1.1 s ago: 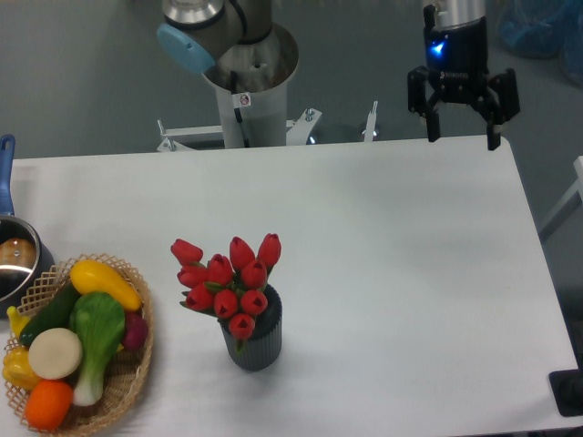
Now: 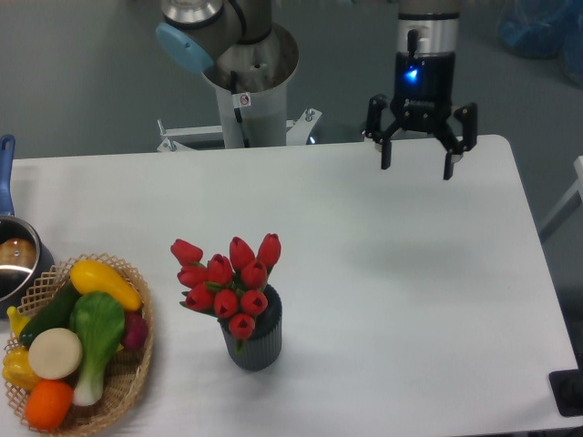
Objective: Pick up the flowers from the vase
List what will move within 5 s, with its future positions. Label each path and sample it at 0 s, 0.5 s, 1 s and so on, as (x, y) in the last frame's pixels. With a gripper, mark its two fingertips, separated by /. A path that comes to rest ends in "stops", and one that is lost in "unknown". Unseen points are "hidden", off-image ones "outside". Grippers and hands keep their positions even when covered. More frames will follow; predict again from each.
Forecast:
gripper: (445, 176)/(388, 167) (405, 206)/(351, 192) (358, 244)/(307, 219) (320, 277)/(278, 242) (305, 285)/(262, 248) (289, 301)/(248, 260) (274, 310)/(235, 268) (264, 319)/(229, 276) (261, 321)/(230, 282) (253, 322)/(236, 301) (250, 317)/(234, 296)

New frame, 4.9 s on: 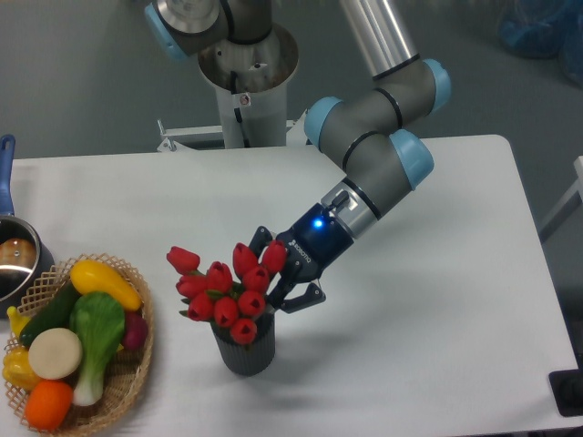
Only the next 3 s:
red tulip bouquet: (230, 292) (210, 263) (198, 234) (198, 208) (252, 193) (338, 191) (348, 194)
gripper: (251, 318)/(235, 297) (232, 292)/(214, 271) (222, 267)/(202, 244) (222, 244)/(196, 219) (286, 228)/(255, 206) (360, 226)/(328, 208) (367, 228)/(336, 210)

